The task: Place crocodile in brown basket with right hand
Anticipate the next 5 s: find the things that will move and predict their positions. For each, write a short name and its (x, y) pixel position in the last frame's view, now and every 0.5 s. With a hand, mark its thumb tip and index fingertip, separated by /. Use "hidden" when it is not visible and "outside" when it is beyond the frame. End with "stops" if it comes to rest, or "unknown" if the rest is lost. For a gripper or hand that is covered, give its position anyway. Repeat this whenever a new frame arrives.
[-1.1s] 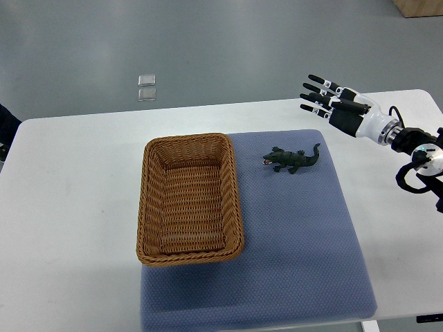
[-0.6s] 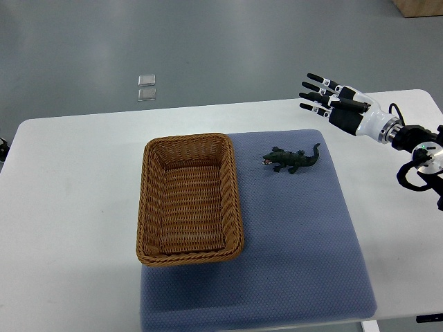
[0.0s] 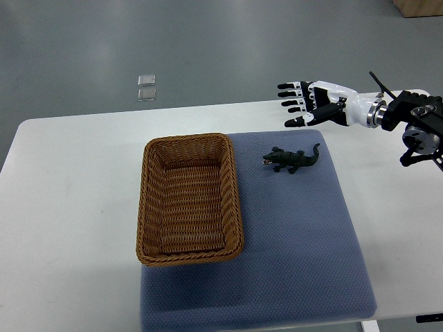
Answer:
dark green toy crocodile: (291, 159) (291, 159) (291, 159) (291, 159) (290, 159) (289, 157) (289, 154) (286, 140) (273, 126) (234, 138) (205, 166)
right five-fingered robot hand: (285, 124)/(278, 86) (287, 149)/(264, 111) (288, 158)/(266, 125) (289, 166)/(267, 140) (290, 171)/(270, 150) (289, 169)/(270, 150) (289, 166)/(270, 148) (286, 152)/(267, 132) (274, 137)/(254, 116) (238, 149)/(212, 129) (211, 175)/(179, 157)

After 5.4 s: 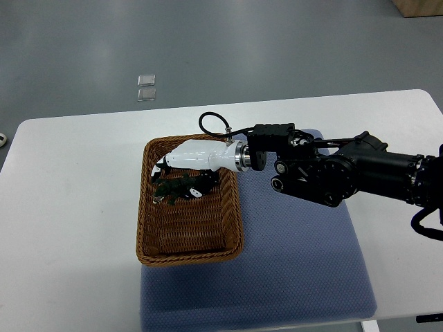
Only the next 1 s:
right five-fingered robot hand: (188, 196)/(153, 180) (219, 158)/(200, 137) (251, 121)/(246, 93)

